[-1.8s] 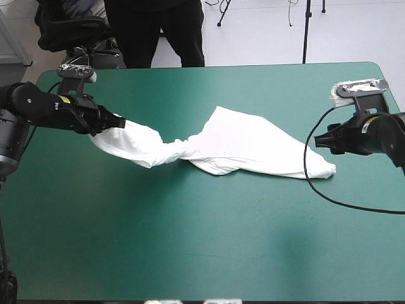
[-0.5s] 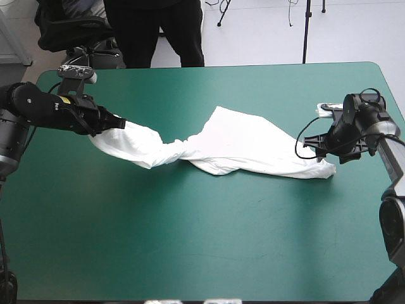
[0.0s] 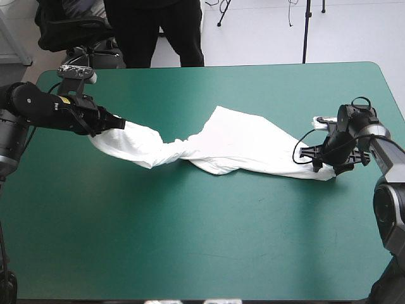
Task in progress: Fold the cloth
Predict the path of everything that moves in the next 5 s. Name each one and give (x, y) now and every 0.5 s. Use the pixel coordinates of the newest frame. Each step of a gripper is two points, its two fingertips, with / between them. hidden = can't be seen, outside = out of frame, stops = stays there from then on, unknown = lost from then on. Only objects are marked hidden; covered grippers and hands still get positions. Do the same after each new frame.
white T-shirt: (223, 145) (218, 144) (221, 135) (221, 155) (221, 195) (213, 184) (205, 174) (204, 177) stops
left gripper: (112, 119)/(115, 120) (111, 120)/(114, 120) (89, 88)/(93, 90) (54, 83)/(60, 87) (11, 98)/(19, 103) (61, 116)/(66, 119) (107, 133)/(110, 134) (108, 142)/(119, 141) (85, 128)/(105, 126) (73, 131)/(97, 129) (78, 155)/(100, 155)
right gripper: (316, 171)/(337, 174) (317, 144)/(321, 146) (336, 67)/(340, 65) (355, 50)/(361, 45) (374, 78)/(381, 70) (329, 93)/(334, 88) (289, 107)/(293, 107) (290, 118)/(302, 118) (313, 100)/(333, 102) (326, 99)/(351, 102) (313, 120)/(337, 124)

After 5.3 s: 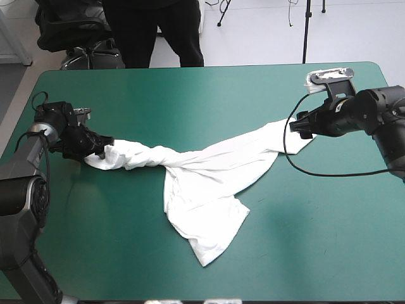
white T-shirt: (204, 177) (204, 177) (204, 177) (204, 177) (204, 177) (204, 172) (218, 145) (223, 136) (232, 201) (223, 192) (228, 185)
left gripper: (81, 161)/(103, 158) (89, 159)/(97, 158) (94, 158)/(97, 157) (94, 158)/(98, 157) (95, 158)/(98, 157) (94, 133)/(97, 133) (77, 95)/(80, 96) (36, 38)/(42, 42) (36, 105)/(42, 110) (95, 151)/(99, 152) (110, 137)/(114, 137)
right gripper: (299, 126)/(321, 129) (294, 137)/(317, 139) (285, 152)/(310, 154) (290, 151)/(301, 153) (293, 149)/(297, 149) (290, 116)/(294, 116) (318, 75)/(323, 74) (380, 65)/(386, 58) (379, 98)/(386, 91) (302, 126)/(307, 125) (287, 123)/(291, 124)

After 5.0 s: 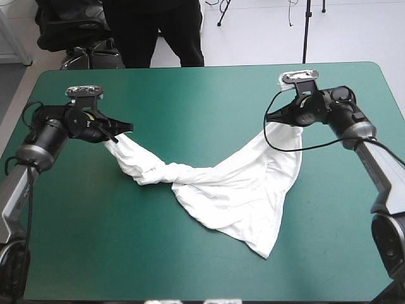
white T-shirt: (228, 184) (228, 184) (228, 184) (228, 184) (228, 184) (228, 184) (228, 184) (228, 184) (227, 182) (222, 162) (231, 117)
left gripper: (111, 137)/(115, 137) (99, 133)/(119, 131) (84, 128)/(106, 127) (94, 137)/(110, 137) (105, 146)/(115, 146) (111, 150)/(116, 150) (112, 150)/(116, 150) (113, 150)/(116, 150) (112, 147)/(116, 147) (102, 112)/(106, 112) (75, 37)/(80, 40)
right gripper: (287, 123)/(290, 123) (292, 111)/(314, 112) (312, 132)/(336, 136) (298, 168)/(319, 176) (283, 205)/(302, 217) (271, 230)/(287, 243) (259, 249)/(275, 260) (258, 250)/(268, 256) (259, 238)/(263, 240) (274, 165)/(278, 166) (337, 36)/(342, 34)

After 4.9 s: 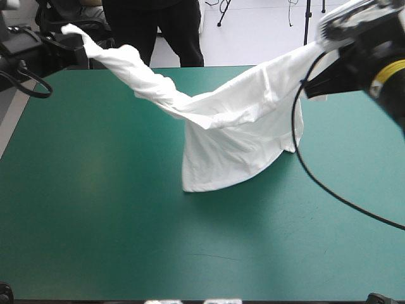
white T-shirt: (231, 114) (229, 132) (220, 162) (215, 173) (217, 165) (218, 164) (217, 169) stops
left gripper: (75, 37)/(80, 40) outside (4, 51)/(11, 58) (47, 65)/(53, 69) (91, 72)/(95, 74) (104, 81)/(112, 82) (108, 99)/(122, 97) (114, 120)/(132, 119) (122, 145)/(144, 145) (139, 205)/(159, 208) (146, 223)/(163, 227)
right gripper: (337, 36)/(342, 34) outside (354, 61)/(363, 51) (314, 65)/(320, 60) (286, 70)/(291, 69) (279, 82)/(286, 83) (270, 99)/(281, 101) (277, 102)/(293, 106) (292, 98)/(313, 104) (296, 165)/(315, 174) (295, 185)/(314, 195)

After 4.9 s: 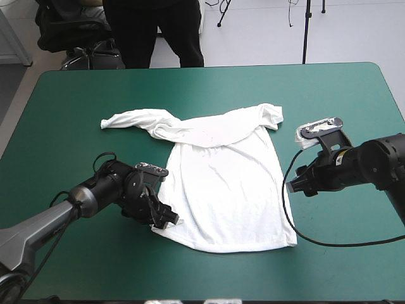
white T-shirt: (217, 171) (217, 170) (217, 170) (217, 170) (216, 170) (211, 155) (210, 130) (208, 109) (197, 105) (200, 126) (211, 92)
left gripper: (144, 223)/(163, 228) (155, 223)/(161, 224) (158, 223)/(161, 224) (158, 223)/(161, 223) (158, 222)/(161, 223) (154, 187)/(157, 188) (145, 116)/(149, 117) (87, 45)/(92, 49) (42, 3)/(49, 8) (38, 0)/(44, 0) outside
right gripper: (297, 179)/(316, 188) (287, 211)/(305, 223) (284, 237)/(300, 251) (286, 239)/(298, 251) (275, 233)/(280, 237) (274, 185)/(277, 187) (287, 115)/(291, 114) (348, 44)/(354, 43) (394, 0)/(401, 0) (377, 0)/(383, 0) outside

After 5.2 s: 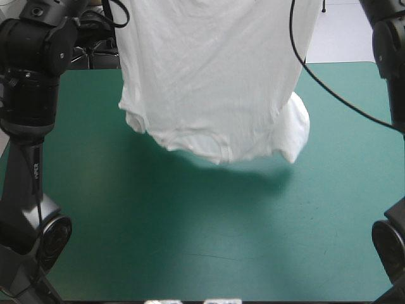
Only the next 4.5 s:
white T-shirt: (212, 67) (212, 78) (211, 94) (210, 118) (208, 143) (207, 158) (207, 166) stops
left gripper: outside outside (149, 94)/(153, 95) (142, 154)/(146, 154) (135, 203)/(138, 203) (128, 225)/(136, 225) (122, 229)/(137, 231) (116, 199)/(134, 200) (110, 159)/(130, 158) (118, 148)/(138, 147)
right gripper: outside outside (290, 105)/(294, 105) (288, 164)/(292, 165) (287, 206)/(291, 208) (286, 231)/(294, 235) (284, 243)/(301, 251) (285, 212)/(304, 218) (286, 167)/(306, 172) (278, 153)/(299, 157)

